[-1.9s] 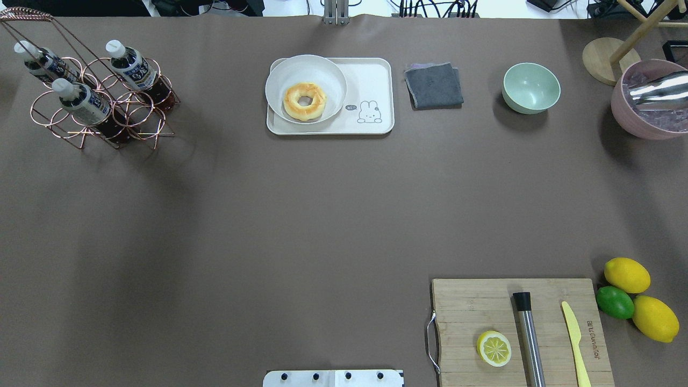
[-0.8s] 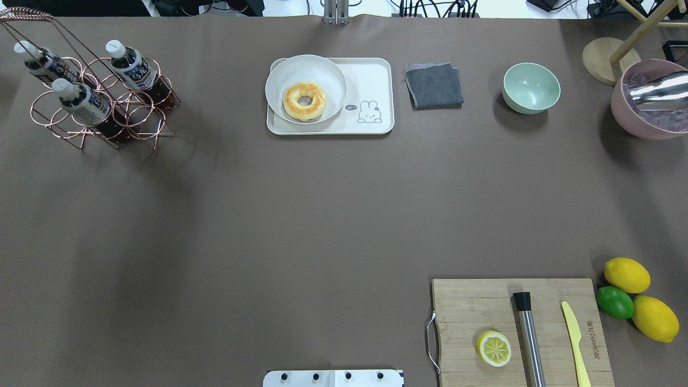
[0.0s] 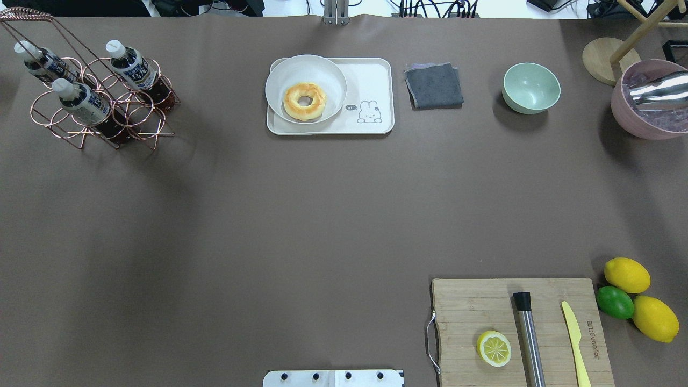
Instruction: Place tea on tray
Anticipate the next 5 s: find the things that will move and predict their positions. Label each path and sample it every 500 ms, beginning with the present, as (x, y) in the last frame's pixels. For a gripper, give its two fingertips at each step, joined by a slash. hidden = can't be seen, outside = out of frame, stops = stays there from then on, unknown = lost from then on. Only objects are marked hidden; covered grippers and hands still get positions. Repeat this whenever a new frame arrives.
dark tea bottle with white cap: (93, 112) (93, 112) (93, 112) (93, 112) (93, 112) (91, 109) (74, 93) (60, 88) (121, 102) (234, 134) (303, 169)
robot's left gripper: outside outside outside/(37, 107) (35, 80)/(74, 93) (51, 83)/(84, 94) (60, 87)/(75, 92) (34, 65)/(49, 70) outside/(10, 58) (67, 63)/(86, 64) (208, 102)/(228, 101) (295, 148)/(314, 146)

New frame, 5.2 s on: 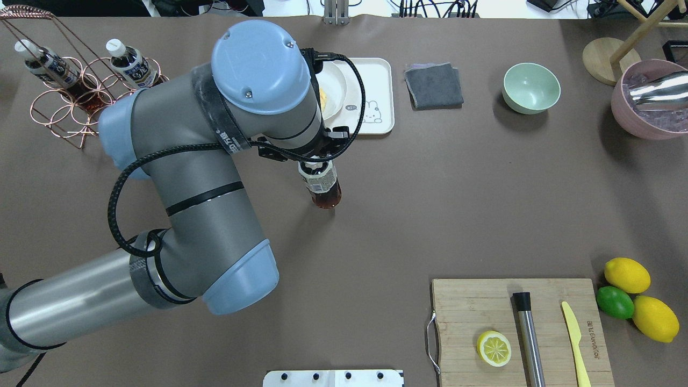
dark tea bottle with white cap: (320, 182) (324, 186) (328, 191) stops
robot's left gripper: (305, 157)/(323, 155) (312, 166)/(330, 164) (315, 171)/(332, 170) (311, 171)/(341, 168) (292, 157)/(331, 152) (223, 135)/(261, 130) (140, 109)/(176, 106) (63, 102)/(98, 104) (45, 106)/(80, 109) stops
robot's right gripper: outside outside outside outside outside (588, 80)/(633, 81) (443, 119)/(493, 124) (355, 158)/(406, 164) (316, 161)/(365, 166) (306, 164)/(349, 168) (319, 167)/(337, 168)

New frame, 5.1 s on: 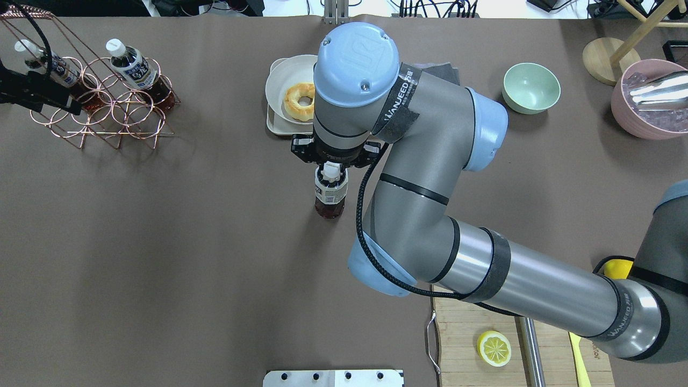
dark tea bottle with white cap: (331, 189) (359, 127) (376, 80) (380, 64) stops
robot's left gripper: (44, 106)/(79, 109) (42, 106)/(78, 109) (43, 105)/(79, 108) (46, 104)/(82, 107) (46, 104)/(82, 107) (24, 94)/(62, 94) outside outside outside outside outside
robot's right gripper: (319, 166)/(337, 168) (348, 102)/(366, 103) (373, 35)/(389, 37) (371, 33)/(386, 35) (364, 32)/(389, 34) outside (599, 31)/(639, 34) outside outside outside outside

